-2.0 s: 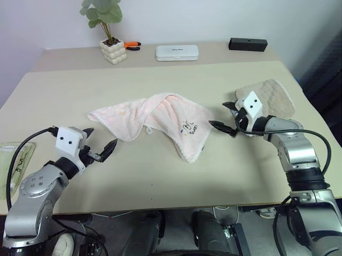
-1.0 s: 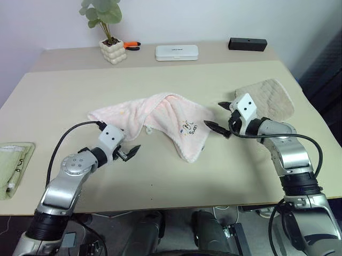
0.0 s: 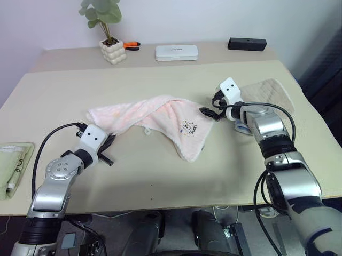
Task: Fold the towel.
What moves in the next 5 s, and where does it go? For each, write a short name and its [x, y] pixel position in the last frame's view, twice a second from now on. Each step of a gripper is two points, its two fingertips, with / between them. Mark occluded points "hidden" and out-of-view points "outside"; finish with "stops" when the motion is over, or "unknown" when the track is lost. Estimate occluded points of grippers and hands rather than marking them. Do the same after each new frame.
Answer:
pink towel: [159, 119] [159, 120] [157, 100] [129, 74] [134, 96] [138, 119] [141, 132] [140, 133] [139, 133] [141, 133] [159, 132]
left gripper: [113, 134]/[115, 135] [111, 135]/[114, 136] [84, 83]/[88, 84] [44, 78]/[48, 79] [54, 97]/[58, 99] [64, 116]/[67, 118] [78, 129]/[83, 131] [114, 129]/[125, 140] [146, 130]/[163, 147] [143, 132]/[160, 148] [143, 125]/[159, 141]
right gripper: [212, 100]/[199, 109] [204, 109]/[203, 111] [215, 66]/[215, 68] [208, 49]/[206, 51] [203, 72]/[201, 76] [198, 96]/[196, 100] [198, 112]/[195, 116] [210, 130]/[200, 133] [219, 146]/[203, 147] [199, 125]/[198, 126] [230, 122]/[229, 124]

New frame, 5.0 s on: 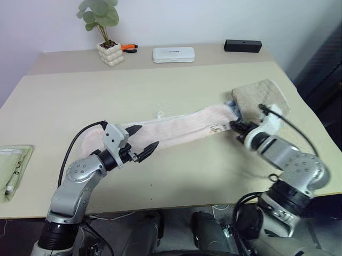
pink towel: [159, 132] [159, 134] [151, 135] [151, 135] [151, 135] [151, 135] [145, 135] [131, 135] [131, 133] [134, 135] [134, 136]
left gripper: [143, 125]/[159, 141] [139, 124]/[157, 139] [136, 128]/[154, 142] [133, 126]/[151, 140] [120, 131]/[141, 142] [110, 145]/[124, 148] [103, 145]/[104, 145] [75, 133]/[77, 134] [109, 124]/[111, 126] [135, 137]/[141, 141] [128, 139]/[138, 146]
right gripper: [230, 122]/[229, 124] [203, 123]/[201, 125] [170, 140]/[168, 141] [187, 108]/[181, 117] [175, 125]/[173, 128] [171, 109]/[165, 127] [161, 111]/[155, 139] [160, 117]/[155, 145] [167, 118]/[161, 145] [172, 120]/[165, 145] [165, 126]/[160, 143]

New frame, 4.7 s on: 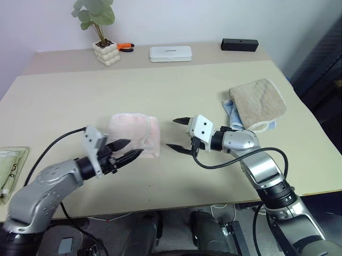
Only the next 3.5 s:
pink towel: [134, 135] [133, 136] [133, 137] [134, 136] [141, 137] [56, 117] [7, 133] [0, 159]
left gripper: [131, 140]/[144, 149] [127, 139]/[134, 144] [122, 137]/[125, 139] [120, 137]/[121, 137] [128, 143]/[130, 143] [48, 129]/[50, 130] outside outside
right gripper: [173, 121]/[166, 144] [160, 129]/[156, 142] [146, 138]/[145, 140] [153, 128]/[150, 151] [154, 126]/[150, 154] [153, 125]/[149, 154] [153, 128]/[149, 157] [152, 131]/[150, 160]

